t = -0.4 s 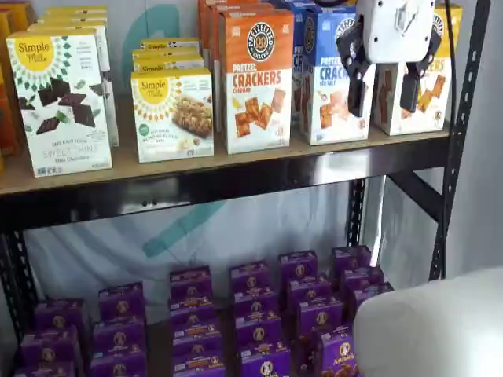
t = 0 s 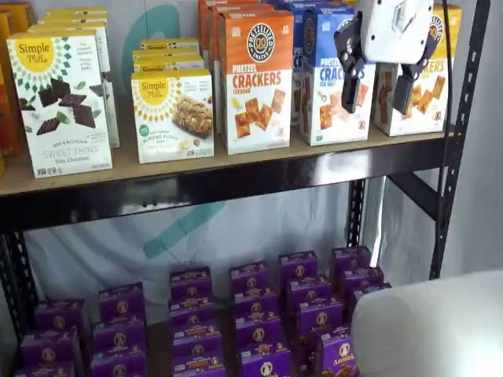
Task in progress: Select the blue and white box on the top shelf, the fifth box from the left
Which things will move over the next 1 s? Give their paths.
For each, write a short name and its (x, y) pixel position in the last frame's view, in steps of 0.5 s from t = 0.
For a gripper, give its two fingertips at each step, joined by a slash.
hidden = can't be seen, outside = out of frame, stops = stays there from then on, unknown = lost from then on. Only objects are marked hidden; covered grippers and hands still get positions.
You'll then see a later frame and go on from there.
robot gripper: (351, 112)/(402, 112) (346, 86)/(394, 84) (341, 61)/(388, 60)

